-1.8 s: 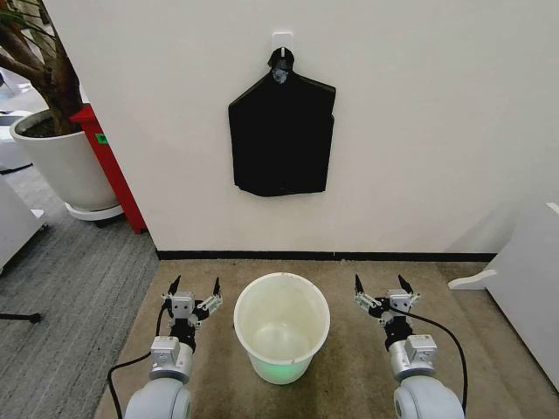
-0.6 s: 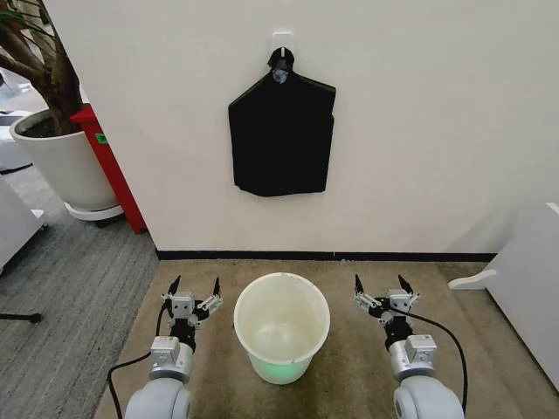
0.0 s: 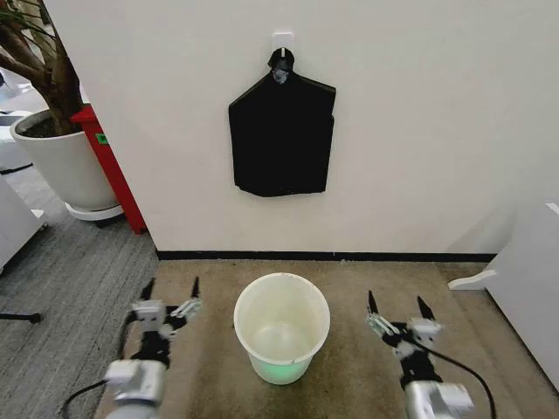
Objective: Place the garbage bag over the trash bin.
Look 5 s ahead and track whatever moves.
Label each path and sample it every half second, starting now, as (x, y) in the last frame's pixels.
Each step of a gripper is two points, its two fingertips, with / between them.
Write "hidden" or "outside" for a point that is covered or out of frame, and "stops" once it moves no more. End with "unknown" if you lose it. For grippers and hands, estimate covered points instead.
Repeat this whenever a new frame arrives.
robot's left gripper: (151, 280)/(193, 279) (135, 277)/(182, 277) (137, 271)/(183, 272) (139, 265)/(185, 267) (140, 260)/(185, 261) (136, 260)/(181, 261) (137, 260)/(182, 260) (136, 259)/(182, 259) (133, 256)/(179, 255) stops
robot's right gripper: (416, 296)/(374, 293) (402, 294)/(363, 294) (410, 291)/(371, 286) (386, 262)/(356, 252) (348, 208)/(329, 193) (308, 146)/(299, 118) (282, 105)/(273, 71) (281, 83)/(268, 47) (288, 77)/(280, 51) (285, 66)/(284, 60) (278, 75)/(276, 71)

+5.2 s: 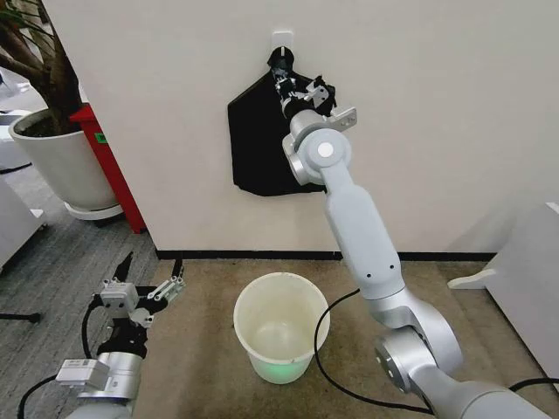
robot's right gripper: (279, 76)/(278, 74) (281, 72)/(281, 72) (285, 105)/(285, 105) (272, 76)/(267, 60) (288, 93)/(276, 57) (290, 84)/(279, 52) (288, 76)/(282, 59) (285, 72)/(285, 72) (276, 88)/(276, 87) (272, 119)/(272, 119) (274, 153)/(274, 153)

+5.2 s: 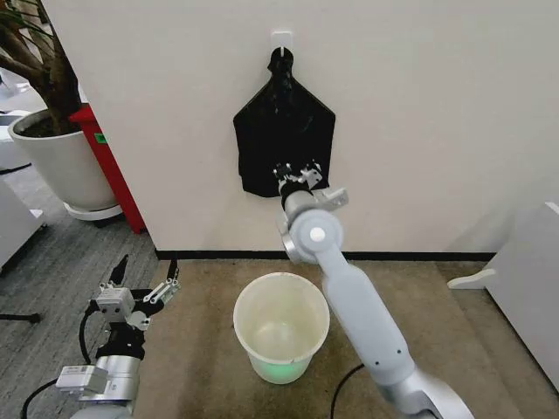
robot's left gripper: (127, 258)/(173, 256) (128, 258)/(174, 257) (124, 257)/(172, 255) (124, 253)/(172, 252) (125, 254)/(173, 252) (126, 254)/(174, 253) (131, 247)/(179, 248) (147, 215)/(191, 221) (144, 213)/(187, 219) (142, 219)/(187, 224) (144, 225)/(188, 230)
robot's right gripper: (278, 162)/(278, 162) (285, 190)/(285, 189) (287, 187)/(287, 187) (285, 188)/(285, 188) (281, 217)/(281, 217) (278, 201)/(278, 201) (278, 203)/(278, 203) (273, 202)/(273, 202) (278, 215)/(269, 211) (306, 162)/(272, 171) (292, 134)/(253, 152)

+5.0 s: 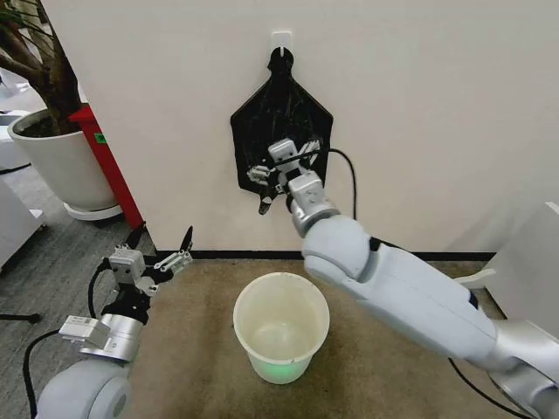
robot's left gripper: (144, 225)/(188, 230) (146, 225)/(190, 229) (148, 225)/(191, 230) (150, 228)/(194, 233) (155, 232)/(198, 238) (156, 231)/(200, 238) (162, 217)/(203, 227) (171, 186)/(208, 193) (212, 146)/(242, 139) (228, 117)/(262, 114) (231, 116)/(264, 120)
robot's right gripper: (292, 134)/(253, 152) (297, 154)/(266, 166) (299, 152)/(272, 163) (317, 134)/(287, 144) (341, 139)/(310, 143) (323, 137)/(304, 136) (307, 136)/(302, 135) (298, 136)/(298, 136) (302, 144)/(301, 144) (305, 148)/(305, 148) (316, 145)/(316, 145)

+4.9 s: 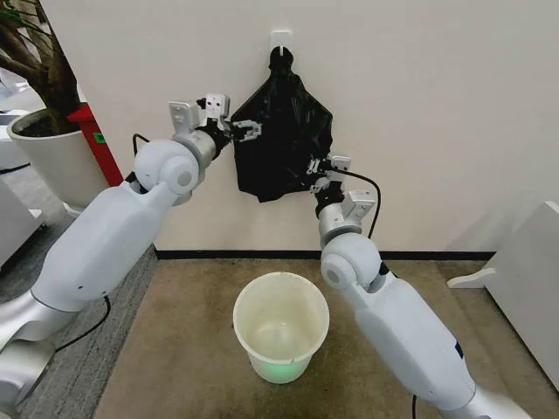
robot's left gripper: (227, 113)/(261, 117) (245, 113)/(278, 120) (258, 119)/(280, 126) (249, 121)/(254, 122) (236, 131)/(236, 131) (269, 145)/(278, 148) (270, 135)/(298, 146) (271, 142)/(304, 157) (257, 138)/(290, 153) (228, 149)/(262, 162) (213, 159)/(248, 169)
robot's right gripper: (315, 146)/(314, 146) (316, 146)/(316, 146) (323, 144)/(323, 144) (339, 140)/(339, 140) (342, 140)/(342, 140) (333, 145)/(333, 145) (331, 149)/(331, 149) (328, 157)/(328, 157) (336, 157)/(335, 157) (345, 157)/(344, 157) (342, 168)/(335, 166)

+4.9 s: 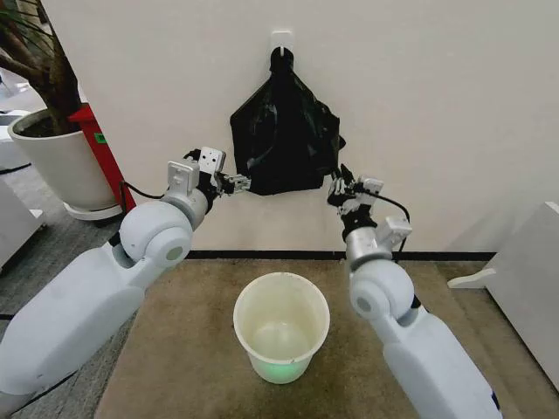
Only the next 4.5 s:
robot's left gripper: (213, 160)/(248, 170) (211, 159)/(245, 169) (204, 156)/(240, 166) (190, 152)/(230, 164) (192, 154)/(232, 166) (198, 150)/(237, 163) (201, 150)/(240, 163) (207, 154)/(245, 168) (213, 159)/(250, 174) (214, 160)/(251, 175)
robot's right gripper: (343, 165)/(338, 164) (356, 164)/(327, 170) (352, 132)/(305, 146) (306, 103)/(261, 117) (302, 132)/(264, 147) (329, 133)/(292, 148) (345, 130)/(309, 142) (367, 97)/(326, 107) (362, 85)/(329, 91) (347, 91)/(338, 93)

